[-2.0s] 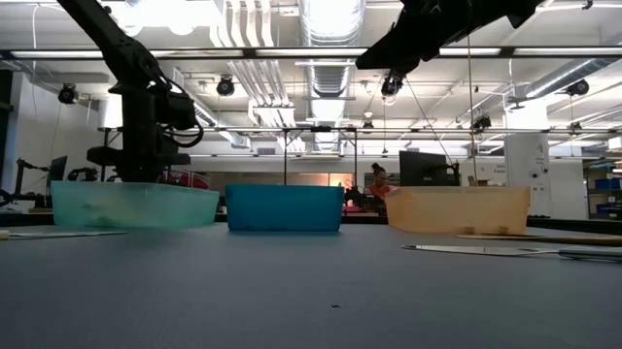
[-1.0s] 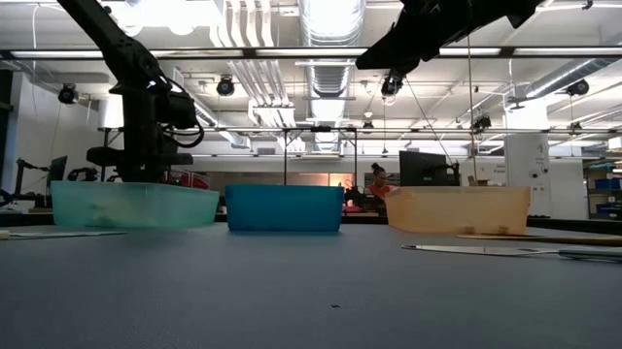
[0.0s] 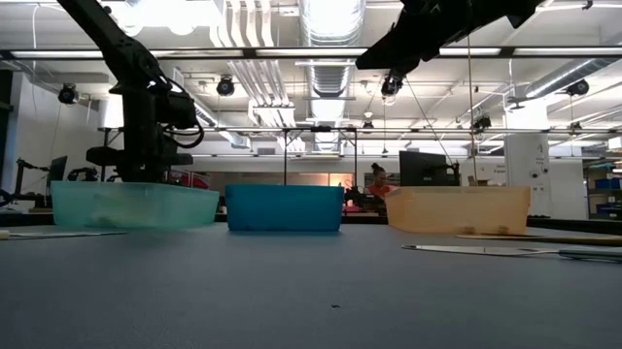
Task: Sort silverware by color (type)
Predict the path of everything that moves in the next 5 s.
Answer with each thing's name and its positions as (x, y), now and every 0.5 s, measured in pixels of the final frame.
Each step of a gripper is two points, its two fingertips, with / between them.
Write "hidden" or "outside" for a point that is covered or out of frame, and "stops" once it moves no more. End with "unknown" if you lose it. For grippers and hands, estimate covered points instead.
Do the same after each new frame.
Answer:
robot's left gripper: (140, 203)/(144, 203) (138, 203)/(146, 203) (159, 176)/(168, 176) (220, 96)/(226, 92) (247, 53)/(250, 49) (253, 22)/(254, 18) (241, 22)/(243, 18) (236, 31)/(238, 29) stops
robot's right gripper: (358, 64)/(357, 66) (359, 65)/(358, 67) (357, 60)/(357, 62) (365, 73)/(366, 77) (393, 94)/(394, 98) (447, 135)/(450, 138) (534, 166)/(539, 168) (552, 178)/(553, 178) (531, 182)/(532, 184) (510, 189)/(511, 191) (544, 212)/(543, 212)

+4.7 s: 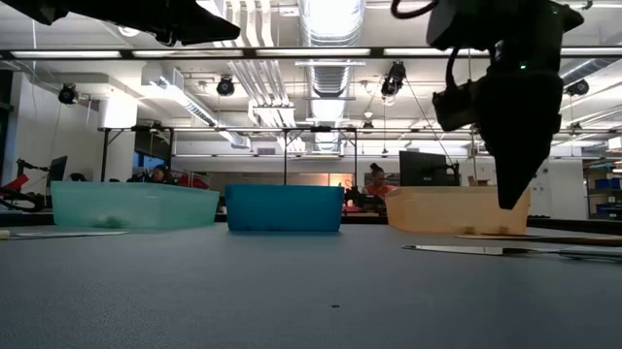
wooden-handled knife: (552, 238) (552, 238) (552, 238) (556, 238) (573, 238) stops
robot's right gripper: (507, 206)/(508, 207) (542, 207)/(539, 205) (562, 225)/(561, 224) (564, 234)/(563, 233) (572, 242)/(571, 242) (567, 227)/(567, 227) (588, 210)/(589, 210) (598, 219)/(605, 218) (580, 229)/(595, 227) (579, 247)/(595, 246) (581, 247)/(588, 247)

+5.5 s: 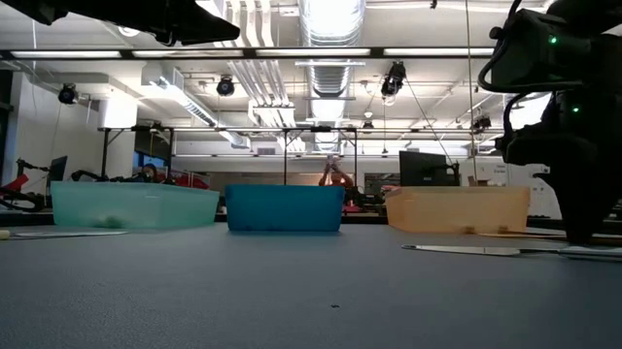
wooden-handled knife: (570, 238) (556, 227) (478, 180) (407, 126) (343, 81) (319, 103) (295, 125) (288, 148) (286, 169) (287, 187) (289, 200)
robot's left gripper: (236, 35)/(237, 33) (236, 35)/(237, 33) (236, 34)/(237, 33) (235, 33)/(237, 32) (231, 25)/(232, 23) (212, 14)/(212, 10) (203, 11)/(204, 6) (204, 12)/(204, 7) stops
robot's right gripper: (581, 246)/(582, 246) (564, 225)/(565, 225) (464, 181)/(464, 181) (379, 125)/(379, 126) (338, 78)/(339, 79) (300, 94)/(300, 94) (288, 116)/(289, 116) (282, 138)/(283, 139) (284, 160)/(285, 160) (286, 179)/(287, 180) (287, 188)/(287, 188)

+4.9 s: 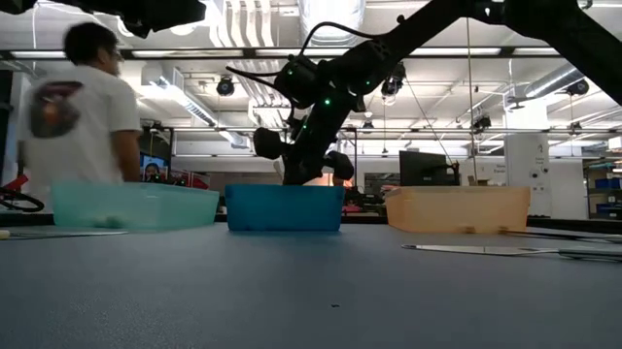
robot's right gripper: (287, 188)/(287, 188) (287, 188)/(287, 188) (289, 190)/(290, 190) (286, 189)/(293, 191) (284, 184)/(293, 187) (296, 133)/(303, 136) (337, 104)/(342, 107) (385, 101)/(387, 104) (488, 129)/(485, 131) (603, 217)/(603, 217) (557, 205)/(557, 205)

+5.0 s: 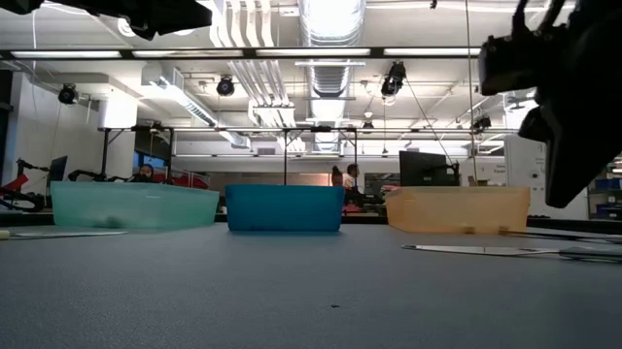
gray-handled knife: (540, 252) (540, 252) (540, 252) (540, 252) (540, 252) (540, 252) (540, 252) (540, 253) (528, 238) (478, 210) (420, 176)
robot's right gripper: (557, 205)/(557, 205) (577, 203)/(574, 204) (579, 200)/(562, 204) (567, 207)/(550, 212) (610, 261)/(577, 256) (600, 271)/(577, 265) (578, 268)/(563, 263) (562, 263)/(559, 263) (561, 253)/(560, 253) (466, 208)/(466, 208) (380, 178)/(380, 179)

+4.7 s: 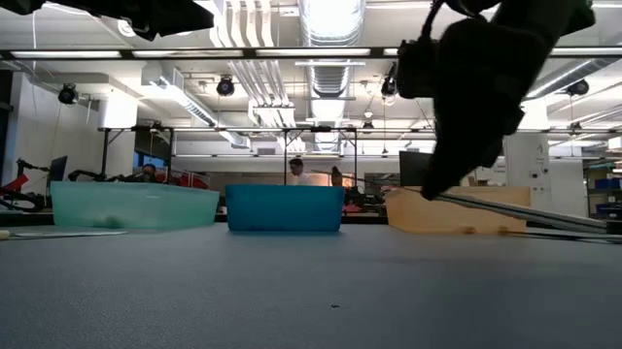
gray-handled knife: (449, 198) (400, 162) (369, 133) (399, 136) (413, 146) (421, 150) (433, 163) (444, 176) (447, 188) (450, 199) (449, 202)
robot's right gripper: (431, 197)/(431, 197) (353, 162)/(354, 162) (346, 119)/(347, 120) (395, 139)/(395, 139) (405, 148)/(406, 148) (414, 153)/(415, 153) (435, 171)/(436, 171) (441, 178)/(442, 178) (441, 186)/(442, 186) (447, 202)/(447, 202) (438, 201)/(439, 201)

